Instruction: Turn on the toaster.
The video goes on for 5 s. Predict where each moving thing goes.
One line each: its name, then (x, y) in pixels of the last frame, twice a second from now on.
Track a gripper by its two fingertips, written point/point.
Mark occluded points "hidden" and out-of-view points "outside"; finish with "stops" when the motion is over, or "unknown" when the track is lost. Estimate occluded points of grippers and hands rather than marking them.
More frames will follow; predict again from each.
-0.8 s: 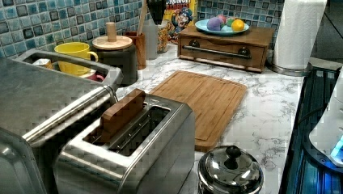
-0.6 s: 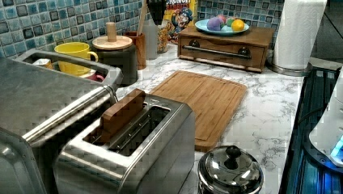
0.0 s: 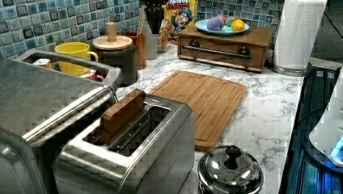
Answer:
brown toy toast slice: (123, 117) (123, 117) (123, 117) (123, 117) (123, 117) (123, 117) (123, 118) (122, 126) (121, 131) (119, 133) (119, 133)
black robot gripper: (154, 34)/(157, 34) (150, 45)/(152, 45) (159, 61)/(160, 60) (167, 77)/(168, 75) (172, 86)/(173, 84) (175, 94)/(176, 92) (174, 103)/(175, 101) (172, 114)/(173, 113) (169, 120)/(171, 118) (167, 123)/(168, 122) (166, 123)/(168, 122)

